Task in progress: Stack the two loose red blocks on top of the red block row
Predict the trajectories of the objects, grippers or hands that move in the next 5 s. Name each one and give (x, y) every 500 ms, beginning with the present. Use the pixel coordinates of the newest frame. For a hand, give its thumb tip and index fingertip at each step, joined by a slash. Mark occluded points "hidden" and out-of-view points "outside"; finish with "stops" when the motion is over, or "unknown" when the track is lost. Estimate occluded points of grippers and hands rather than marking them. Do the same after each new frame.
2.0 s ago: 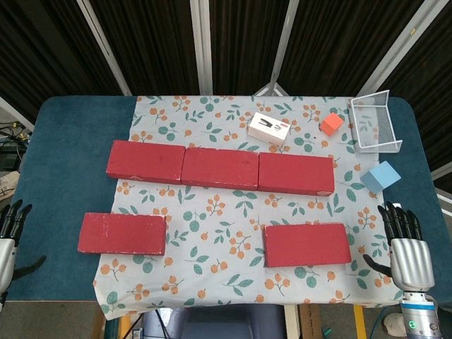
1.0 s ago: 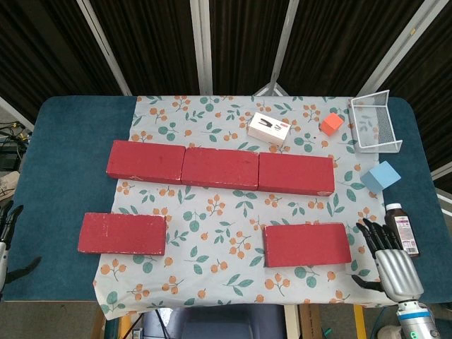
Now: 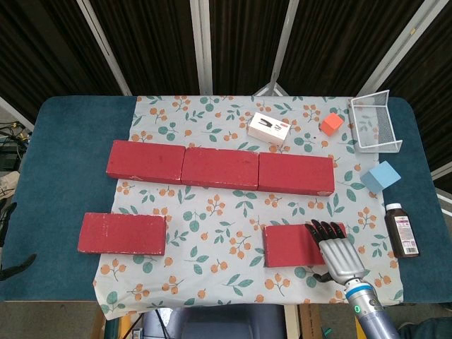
red block: (307, 245) (307, 245) (307, 245) (307, 244) (307, 244) (310, 234) (312, 207) (286, 175) (265, 161) (263, 162) (261, 164)
left robot hand: (35, 255)/(16, 203) (34, 254)/(14, 202) (35, 254)/(16, 202) (35, 253)/(16, 202) (36, 253)/(17, 202) (36, 253)/(17, 202) (34, 251)/(14, 200) (26, 249)/(2, 198) (25, 246)/(0, 196) stops
right robot hand: (314, 275)/(305, 225) (307, 270)/(297, 220) (305, 267)/(295, 219) (303, 266)/(292, 219) (302, 265)/(291, 220) (305, 256)/(295, 210) (305, 231)/(299, 182) (278, 198)/(274, 149) (257, 182)/(254, 136) (256, 182)/(252, 137) (255, 183)/(251, 140)

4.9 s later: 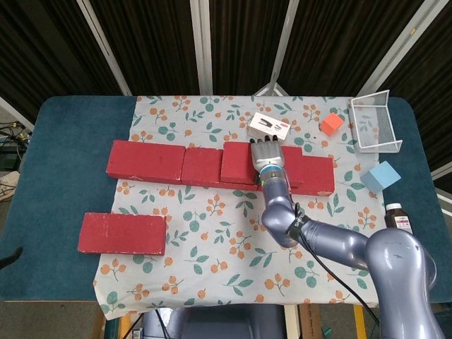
right robot hand: (256, 183)/(251, 140) (253, 184)/(248, 141) (251, 184)/(247, 142) (251, 184)/(247, 142) (251, 184)/(247, 142) (251, 184)/(247, 142) (251, 185)/(248, 143) (251, 185)/(248, 142) (251, 185)/(248, 142) (249, 186)/(245, 141) (256, 194)/(249, 143)

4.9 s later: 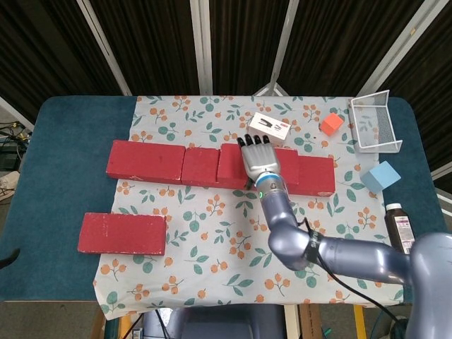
red block: (123, 234) (123, 234) (123, 234) (123, 234) (123, 234) (123, 234) (123, 234) (123, 234) (122, 235) (123, 232) (127, 212)
left robot hand: (19, 249)/(0, 199) (38, 252)/(22, 202) (53, 256)/(45, 204) (74, 251)/(78, 199) (98, 247)/(112, 197) (110, 254)/(129, 208) (112, 257)/(131, 212) (115, 256)/(133, 212) (115, 256)/(134, 212) (116, 253)/(134, 210) (120, 233)/(137, 189)
right robot hand: (246, 189)/(238, 138) (296, 216)/(291, 161) (337, 246)/(347, 193) (358, 260)/(375, 208) (359, 260)/(377, 209) (361, 258)/(379, 208) stops

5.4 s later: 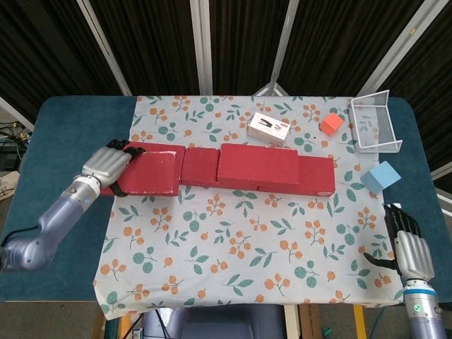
red block: (136, 173) (156, 140) (174, 148) (176, 153) (177, 156) (177, 157) stops
left robot hand: (126, 195)/(145, 150) (148, 159)/(168, 118) (165, 163)/(186, 127) (166, 168)/(188, 133) (167, 170)/(189, 136) (168, 172)/(189, 138) (169, 172)/(190, 138) (169, 171)/(191, 137) (171, 172)/(192, 138) stops
right robot hand: (364, 254)/(385, 206) (371, 250)/(394, 204) stops

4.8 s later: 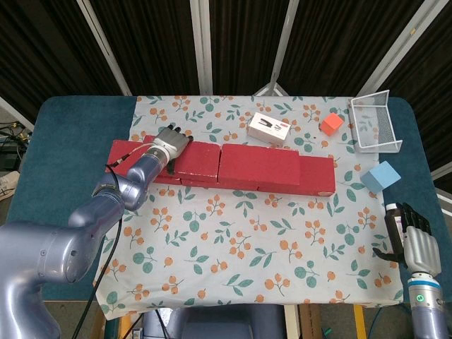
left robot hand: (172, 174)/(192, 139) (172, 174)/(192, 139) (172, 174)/(192, 139) (172, 174)/(191, 139) (171, 174)/(191, 139) (171, 174)/(190, 139) (171, 174)/(189, 139) (171, 174)/(190, 138) (172, 172)/(191, 135) (159, 168)/(176, 127) (129, 172)/(142, 135)

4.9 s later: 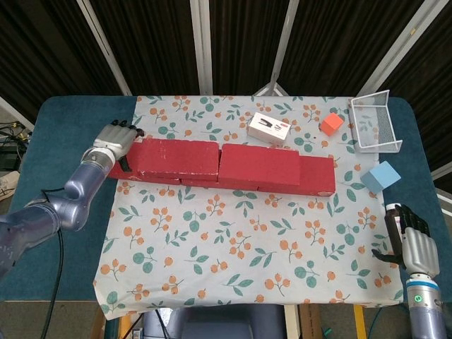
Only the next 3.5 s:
left robot hand: (130, 171)/(143, 133) (124, 177)/(135, 141) (123, 181)/(134, 145) (129, 181)/(140, 145) (132, 181)/(143, 145) (129, 179)/(139, 144) (107, 182)/(112, 142) (61, 232)/(54, 186)
right robot hand: (372, 250)/(395, 206) (370, 250)/(394, 206) (370, 250)/(393, 206) (370, 250)/(393, 206) (370, 250)/(393, 206) (369, 250)/(393, 206) (367, 251)/(389, 206) (364, 249)/(383, 203)

